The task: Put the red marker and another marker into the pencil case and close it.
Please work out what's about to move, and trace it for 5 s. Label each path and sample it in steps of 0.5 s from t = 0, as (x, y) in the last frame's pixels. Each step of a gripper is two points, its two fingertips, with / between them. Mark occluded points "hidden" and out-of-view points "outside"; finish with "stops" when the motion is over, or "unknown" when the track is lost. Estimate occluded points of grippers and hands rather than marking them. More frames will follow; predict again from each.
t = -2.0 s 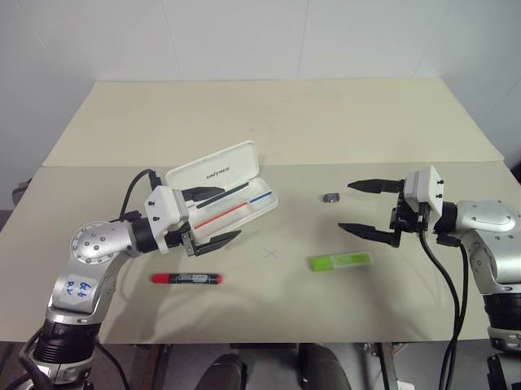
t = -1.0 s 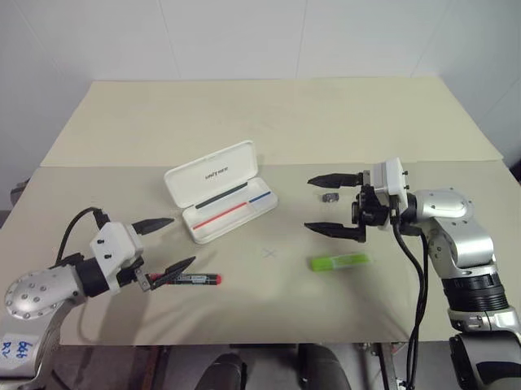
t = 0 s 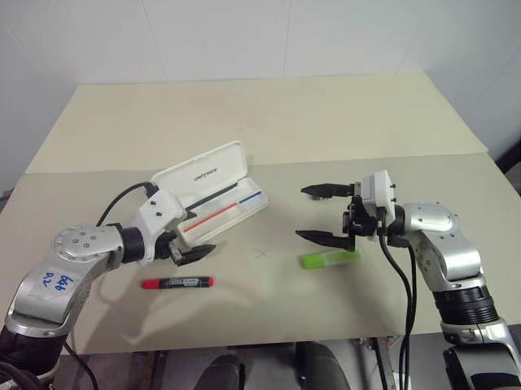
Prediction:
white pencil case: (210, 193) (210, 193) (209, 193) (209, 193) (222, 197) (251, 207) (254, 219) (252, 230) (252, 232) (255, 221) (253, 211)
red and black marker: (177, 283) (177, 283) (177, 283) (177, 282) (178, 282) (179, 281) (178, 282) (178, 284) (177, 295) (171, 331) (174, 305)
left gripper: (197, 215)/(217, 246) (202, 219)/(221, 249) (205, 223)/(220, 246) (207, 230)/(214, 240) (216, 236)/(220, 242) (234, 246)/(238, 253) (231, 258)/(234, 264) (227, 268)/(229, 274) (230, 264)/(226, 286) (227, 246)/(225, 285) (224, 230)/(225, 272)
right gripper: (300, 190)/(295, 232) (300, 190)/(295, 232) (299, 189)/(294, 230) (299, 186)/(293, 228) (302, 185)/(296, 227) (309, 186)/(303, 227) (327, 191)/(321, 232) (327, 191)/(321, 232) (326, 189)/(319, 231) (320, 189)/(313, 231) (319, 191)/(313, 232)

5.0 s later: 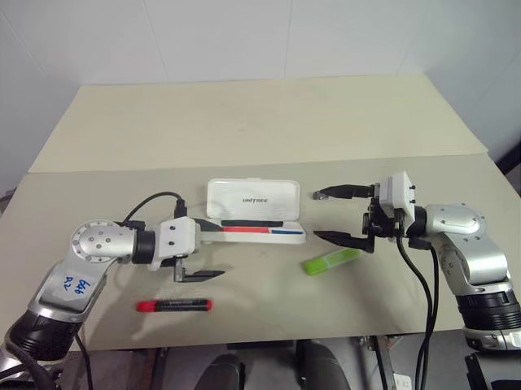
red and black marker: (174, 305) (173, 310) (170, 322) (168, 330) (167, 331) (167, 332) (166, 333) (166, 333) (167, 330) (171, 316) (188, 295)
left gripper: (224, 230)/(225, 272) (214, 232)/(217, 275) (199, 230)/(204, 275) (178, 248)/(179, 299) (159, 291)/(143, 350) (159, 317)/(134, 375) (168, 317)/(143, 370) (162, 315)/(142, 366) (156, 321)/(149, 339) (160, 309)/(156, 321) (176, 287)/(174, 302)
right gripper: (319, 191)/(313, 232) (317, 193)/(312, 233) (315, 194)/(310, 234) (314, 196)/(310, 237) (309, 206)/(310, 249) (302, 226)/(310, 274) (304, 218)/(308, 265) (304, 214)/(306, 261) (304, 212)/(305, 257) (304, 209)/(305, 254) (302, 209)/(303, 253)

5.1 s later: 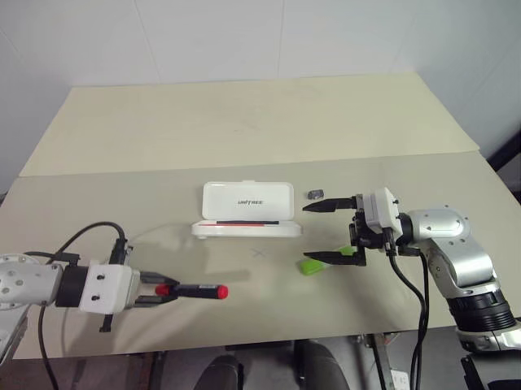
white pencil case: (247, 210) (247, 210) (247, 212) (246, 217) (248, 225) stops
red and black marker: (191, 291) (205, 227) (224, 214) (244, 218) (245, 227) stops
left gripper: (180, 283)/(178, 297) (192, 225)/(192, 237) (211, 212)/(210, 224) (231, 214)/(229, 226) (233, 223)/(233, 235) (237, 220)/(237, 237) (236, 207)/(237, 244) (227, 208)/(226, 249) (225, 218)/(221, 263) (221, 224)/(218, 271) (217, 226)/(216, 274)
right gripper: (302, 209)/(303, 253) (303, 209)/(304, 254) (305, 208)/(306, 254) (306, 207)/(305, 253) (303, 208)/(302, 253) (301, 206)/(300, 251) (301, 206)/(299, 251) (305, 210)/(304, 254) (319, 216)/(325, 257) (327, 227)/(335, 260) (326, 240)/(332, 264)

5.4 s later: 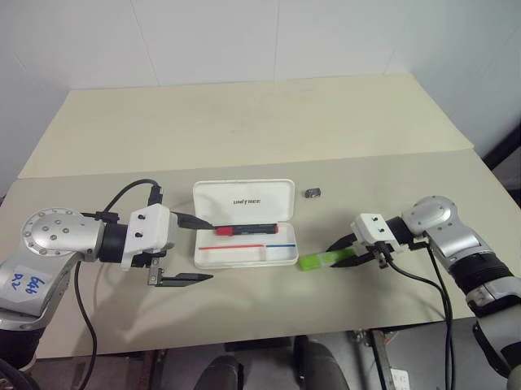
green highlighter: (329, 259) (316, 255) (300, 250) (264, 241) (243, 241) (232, 253) (223, 258) stops
left gripper: (214, 227)/(214, 276) (205, 233)/(204, 281) (193, 241)/(191, 287) (184, 244)/(184, 290) (186, 240)/(186, 286) (175, 239)/(173, 285) (170, 240)/(168, 287) (171, 239)/(171, 286) (172, 238)/(172, 285) (180, 236)/(180, 282) (180, 236)/(180, 282)
right gripper: (326, 251)/(330, 266) (315, 247)/(318, 264) (301, 241)/(304, 260) (267, 232)/(266, 251) (246, 232)/(244, 250) (235, 245)/(233, 263) (228, 249)/(225, 268) (222, 249)/(221, 267) (218, 245)/(221, 284) (236, 232)/(238, 271) (227, 246)/(228, 261)

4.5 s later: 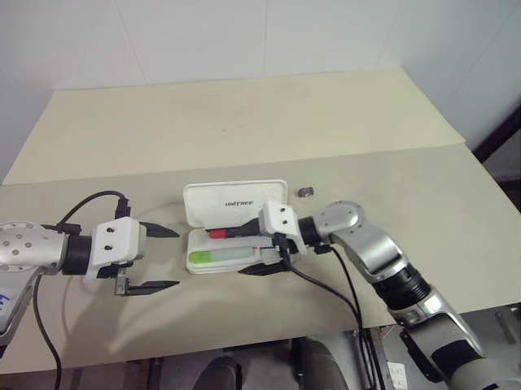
right gripper: (236, 232)/(238, 271) (227, 246)/(228, 261) (222, 248)/(222, 254) (222, 244)/(223, 247) (223, 244)/(224, 247) (224, 247)/(225, 250) (223, 250)/(224, 252) (222, 249)/(223, 251) (221, 253)/(222, 256) (221, 249)/(221, 252) (223, 253)/(224, 257)

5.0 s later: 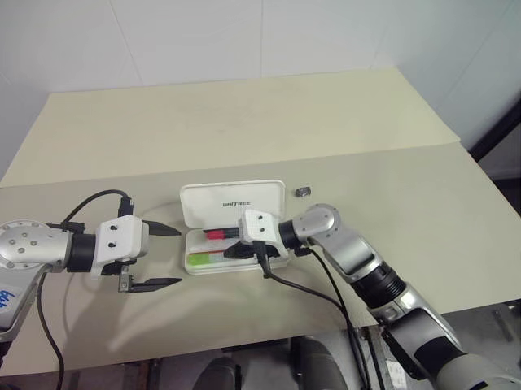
small dark eraser: (303, 192) (303, 192) (307, 192) (302, 192) (302, 192) (301, 191) (301, 191) (292, 193) (286, 195) (307, 205) (306, 211)
left gripper: (182, 234)/(182, 280) (182, 234)/(182, 280) (182, 234)/(182, 280) (184, 227)/(186, 273) (192, 221)/(199, 265) (200, 218)/(211, 260) (206, 215)/(221, 257) (207, 216)/(222, 257) stops
right gripper: (223, 253)/(224, 257) (230, 258)/(231, 261) (246, 237)/(247, 241) (289, 221)/(297, 258) (299, 198)/(300, 228) (304, 188)/(300, 217) (307, 181)/(300, 208) (296, 187)/(291, 203) (288, 192)/(286, 198) (309, 201)/(307, 208) (310, 206)/(309, 215)

